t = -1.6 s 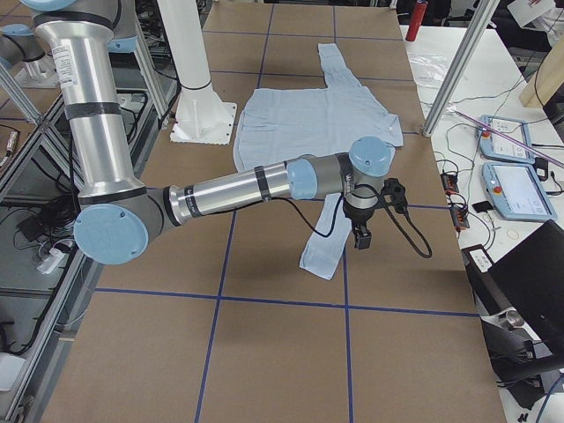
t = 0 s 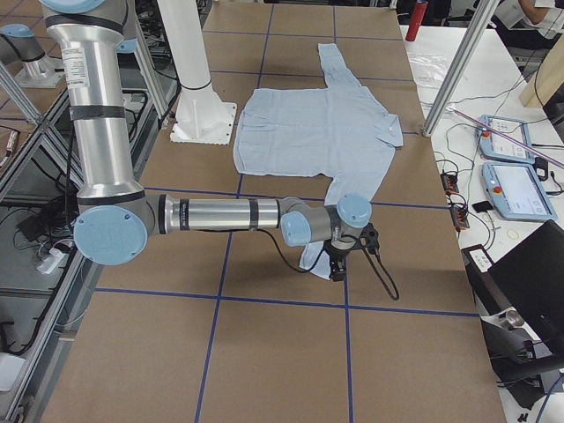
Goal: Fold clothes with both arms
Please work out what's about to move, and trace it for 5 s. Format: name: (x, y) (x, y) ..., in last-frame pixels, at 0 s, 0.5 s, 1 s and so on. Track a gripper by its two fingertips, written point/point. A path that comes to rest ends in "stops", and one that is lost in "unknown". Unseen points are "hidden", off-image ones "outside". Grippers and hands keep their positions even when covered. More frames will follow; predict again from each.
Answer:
light blue shirt: (323, 140) (323, 140) (323, 140) (323, 140) (323, 140) (323, 139) (323, 137) (322, 134) (321, 131) stops
robot's left gripper: outside outside outside outside outside outside outside outside outside outside (335, 4)/(330, 10)
robot's right gripper: (326, 250)/(332, 276) (328, 261)/(327, 284) (328, 266)/(327, 285) (329, 262)/(328, 281) (328, 267)/(327, 277) (332, 260)/(332, 260) (340, 207)/(340, 207) (341, 154)/(341, 154) (346, 115)/(346, 115) (345, 101)/(345, 101) (345, 91)/(342, 97)

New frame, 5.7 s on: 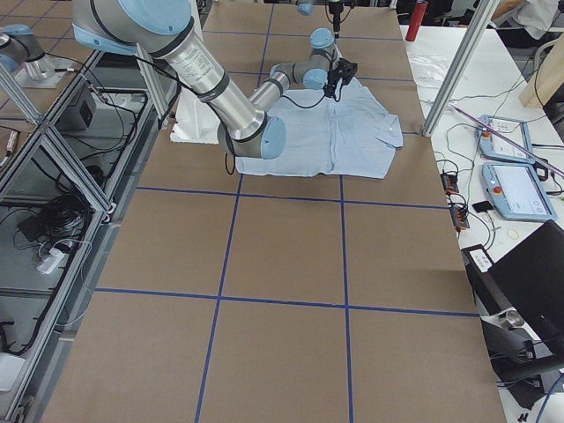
robot's left gripper: (337, 32)/(336, 39) (335, 39)/(334, 46) (332, 42)/(331, 49) (331, 45)/(330, 50) (331, 47)/(331, 49) (338, 47)/(338, 47) (338, 72)/(338, 72) (336, 113)/(336, 113) (333, 127)/(334, 128) (323, 109)/(331, 109) (313, 84)/(319, 83)
robot's right gripper: (345, 81)/(335, 98) (344, 87)/(334, 104) (344, 89)/(333, 106) (343, 90)/(333, 107) (343, 91)/(333, 108) (341, 97)/(331, 114) (343, 125)/(334, 144) (347, 156)/(341, 176) (348, 169)/(341, 189) (333, 156)/(325, 175) (295, 146)/(285, 163)

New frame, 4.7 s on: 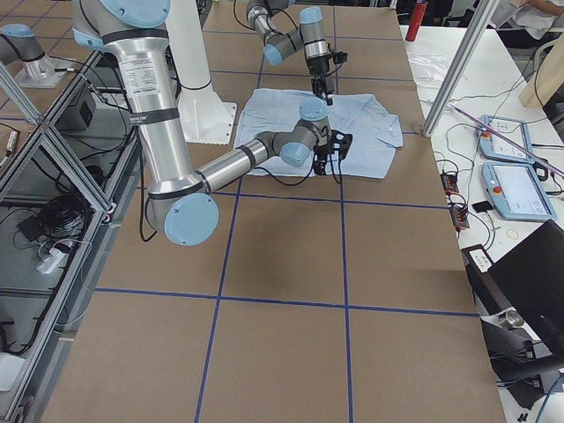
robot's left gripper: (315, 95)/(322, 93) (316, 82)/(321, 80) (319, 80)/(324, 78) (320, 80)/(325, 78) (321, 80)/(327, 78) (321, 80)/(326, 78) (296, 82)/(301, 84) (269, 86)/(272, 91) (256, 90)/(260, 96) stops
robot's right gripper: (320, 148)/(311, 167) (280, 148)/(268, 164) (259, 155)/(245, 169) (251, 164)/(239, 176) (250, 167)/(239, 178) (245, 170)/(245, 171) (246, 163)/(246, 163) stops

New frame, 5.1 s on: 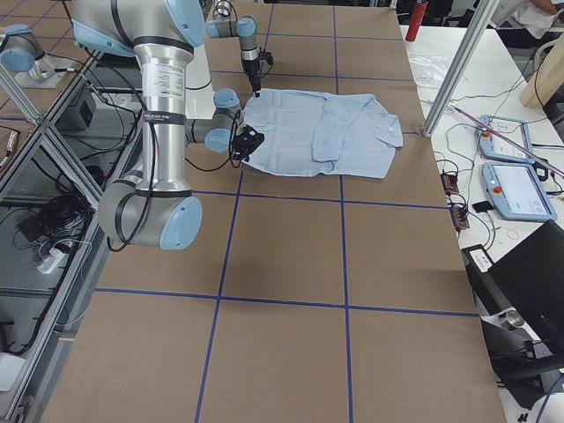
light blue shirt: (319, 132) (319, 132) (319, 129) (318, 126) (328, 127) (344, 131) (349, 131) stops
robot's left gripper: (256, 94)/(258, 98) (258, 95)/(258, 96) (256, 87)/(256, 88) (255, 67)/(255, 67) (291, 61)/(291, 61) (331, 67)/(331, 68) (358, 78)/(358, 78) (370, 84)/(370, 84) (371, 81)/(374, 84) (374, 72)/(380, 77) (374, 71)/(380, 77)
robot's right gripper: (248, 161)/(248, 161) (248, 161)/(248, 161) (248, 156)/(248, 156) (246, 144)/(246, 144) (286, 132)/(286, 132) (333, 141)/(333, 141) (363, 156)/(363, 156) (375, 166)/(375, 166) (380, 159)/(372, 168) (347, 154)/(333, 169) (328, 160)/(314, 174)

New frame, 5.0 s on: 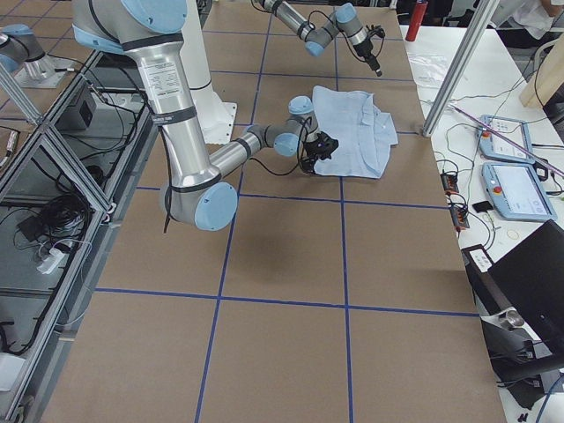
light blue shirt: (352, 132) (352, 132) (351, 132) (347, 133) (320, 139) (292, 145) (281, 148) (280, 148) (279, 148) (279, 148) (284, 146)
robot's left gripper: (374, 71)/(380, 77) (374, 71)/(379, 77) (374, 71)/(379, 77) (374, 71)/(379, 77) (372, 72)/(377, 78) (366, 76)/(371, 81) (360, 80)/(364, 86) (344, 77)/(349, 80) (305, 87)/(310, 88) (289, 101)/(294, 103) (290, 105)/(292, 106)
robot's right gripper: (329, 160)/(314, 174) (326, 164)/(313, 177) (321, 170)/(318, 173) (313, 165)/(313, 166) (278, 150)/(278, 150) (233, 146)/(233, 146) (218, 145)/(211, 149) (236, 127)/(220, 138) (288, 122)/(272, 135) (299, 128)/(284, 142) (300, 129)/(284, 143)

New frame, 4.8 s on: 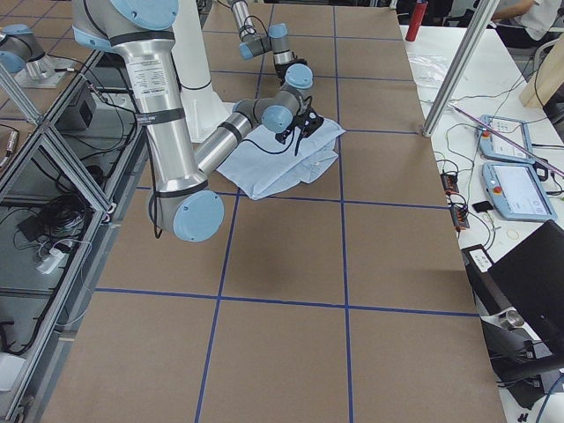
light blue shirt: (279, 148) (295, 141) (311, 134) (324, 129) stops
robot's left gripper: (290, 105)/(292, 106) (293, 105)/(293, 105) (326, 95)/(326, 95) (366, 96)/(366, 96) (375, 92)/(377, 94) (363, 72)/(368, 76) (355, 63)/(359, 66) stops
robot's right gripper: (299, 129)/(284, 143) (301, 131)/(285, 145) (303, 134)/(287, 148) (305, 136)/(290, 150) (308, 136)/(293, 150) (306, 130)/(293, 145) (291, 131)/(282, 146) (278, 128)/(278, 141) (270, 133)/(276, 145) (269, 135)/(276, 146) (271, 141)/(278, 153)

